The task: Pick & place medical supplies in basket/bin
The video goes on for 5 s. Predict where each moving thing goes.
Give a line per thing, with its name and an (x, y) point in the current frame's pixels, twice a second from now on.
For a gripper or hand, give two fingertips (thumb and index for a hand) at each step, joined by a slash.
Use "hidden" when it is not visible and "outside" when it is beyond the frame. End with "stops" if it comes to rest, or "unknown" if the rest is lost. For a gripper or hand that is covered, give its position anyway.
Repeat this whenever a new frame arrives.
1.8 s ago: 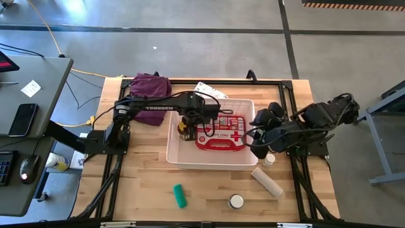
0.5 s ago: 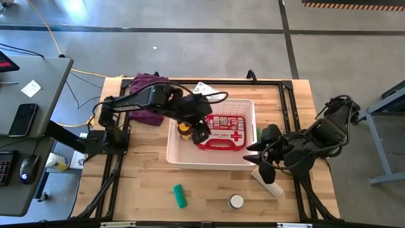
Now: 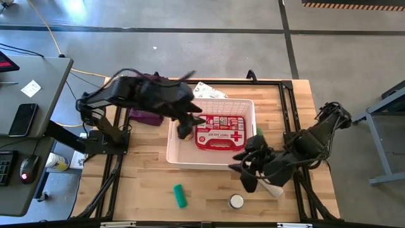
robot's left gripper: (202, 112)/(205, 122) (189, 137)/(191, 149) (176, 160)/(175, 175) (174, 153)/(175, 168) (176, 142)/(178, 155) (181, 145)/(183, 158) (181, 146)/(184, 159) (181, 149)/(183, 163) (181, 152)/(183, 166) (181, 155)/(182, 170) (181, 156)/(182, 170)
robot's right gripper: (229, 165)/(232, 158) (212, 182)/(216, 175) (200, 195)/(203, 188) (214, 196)/(217, 188) (234, 211)/(235, 202) (236, 210)/(237, 197) (234, 213)/(235, 198) (235, 208)/(237, 194) (234, 207)/(237, 193) (232, 211)/(236, 198) (230, 211)/(234, 200)

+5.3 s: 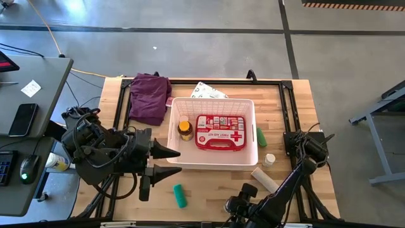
white-capped clear bottle: (232, 204) (229, 205) (211, 201) (186, 185) (181, 166) (189, 146) (189, 136) (186, 137) stops
robot's left gripper: (181, 154)/(182, 169) (180, 154)/(182, 168) (179, 151)/(181, 165) (168, 138)/(169, 151) (153, 119)/(151, 133) (141, 87)/(146, 98) (160, 79)/(164, 88) (161, 85)/(162, 94) (160, 91)/(161, 99) (162, 92)/(163, 100) (166, 96)/(168, 104)
robot's right gripper: (230, 212)/(233, 202) (230, 215)/(233, 204) (212, 204)/(215, 192) (188, 188)/(190, 175) (177, 155)/(180, 143) (192, 133)/(195, 122) (186, 137)/(189, 127) (183, 140)/(186, 130) (182, 143)/(185, 133) stops

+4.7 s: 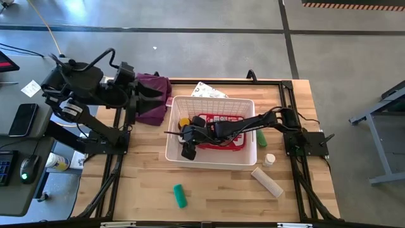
robot's left gripper: (164, 93)/(166, 101) (165, 96)/(168, 104) (166, 96)/(168, 104) (165, 96)/(168, 104) (165, 96)/(168, 104) (165, 95)/(168, 103) (166, 94)/(168, 103) (173, 97)/(174, 109) (171, 96)/(173, 107) (170, 89)/(173, 98) (166, 72)/(172, 76)
robot's right gripper: (180, 142)/(183, 132) (180, 142)/(184, 130) (188, 148)/(192, 137) (188, 148)/(189, 144) (186, 142)/(187, 141) (189, 144)/(189, 144) (194, 133)/(194, 133) (226, 121)/(226, 121) (261, 116)/(261, 116) (269, 123)/(270, 123) (262, 130)/(265, 129)

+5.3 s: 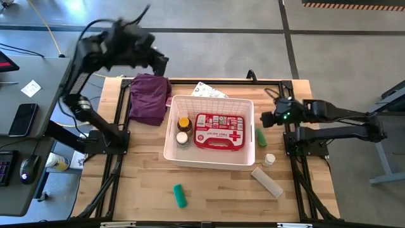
human hand: outside (135, 222)/(130, 212) (137, 221)/(129, 209) (139, 221)/(128, 206) outside (131, 225)/(134, 212) (133, 224)/(137, 211) (135, 225)/(140, 212) (136, 225)/(143, 213) (138, 225)/(145, 213) (139, 223)/(149, 206)
robot's left gripper: (163, 56)/(168, 58) (172, 34)/(175, 38) (163, 54)/(165, 56) (165, 69)/(167, 73) (160, 86)/(162, 91) (164, 91)/(165, 101) (173, 92)/(172, 104) (175, 94)/(173, 106) (176, 97)/(174, 109) (175, 99)/(174, 111) (176, 95)/(176, 104)
robot's right gripper: (260, 119)/(263, 118) (263, 102)/(267, 101) (261, 104)/(264, 103) (259, 109)/(262, 108) (259, 113)/(261, 111) (260, 116)/(262, 114) stops

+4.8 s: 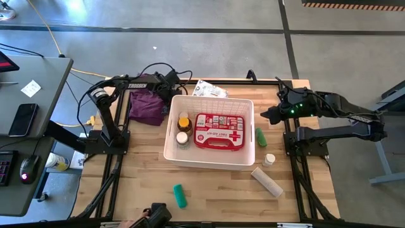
rainbow pill organizer: hidden (190, 99) (190, 94) (189, 87) (188, 82) (188, 84) (190, 74) (194, 65) (208, 77) (222, 103) (221, 113)
white patterned packet: (211, 92) (214, 90) (215, 88) (215, 85) stops
human hand: (139, 225)/(147, 213) (137, 223)/(146, 206) (134, 223)/(143, 206) (132, 223)/(140, 205) (130, 221)/(137, 202) (131, 223)/(139, 204) (133, 224)/(136, 208) (134, 225)/(134, 211) outside outside outside
robot's left gripper: (174, 100)/(174, 109) (175, 94)/(174, 103) (174, 90)/(175, 99) (172, 83)/(173, 92) (169, 80)/(171, 90) (171, 82)/(173, 91) (171, 75)/(172, 85) (174, 65)/(178, 75) (197, 81)/(197, 94) (210, 104)/(209, 117) (207, 113)/(207, 124)
robot's right gripper: (260, 115)/(263, 114) (260, 114)/(263, 113) (261, 112)/(264, 110) (261, 112)/(264, 110) (261, 112)/(264, 110) (262, 110)/(265, 108) (262, 110)/(265, 107) (261, 100)/(264, 98) (246, 106)/(249, 105) (254, 111)/(255, 110) (252, 130)/(252, 127)

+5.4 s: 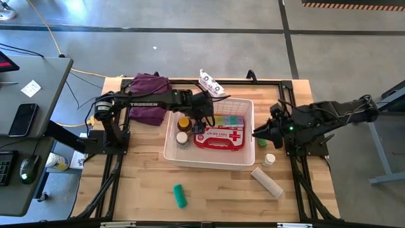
robot's left gripper: (207, 111)/(207, 124) (205, 111)/(207, 122) (203, 122)/(203, 128) (207, 122)/(207, 123) (206, 114)/(206, 116) (209, 110)/(209, 113) (213, 104)/(213, 107) (210, 88)/(210, 89) (191, 77)/(192, 80) (190, 82)/(191, 86) (197, 81)/(198, 85)
robot's right gripper: (252, 135)/(253, 132) (251, 129)/(252, 126) (251, 121)/(252, 118) (246, 123)/(248, 121) (242, 125)/(244, 122) (243, 128)/(244, 126) (247, 121)/(250, 119) (249, 107)/(253, 105) (250, 110)/(254, 110) (250, 110)/(256, 110) (246, 109)/(249, 109)

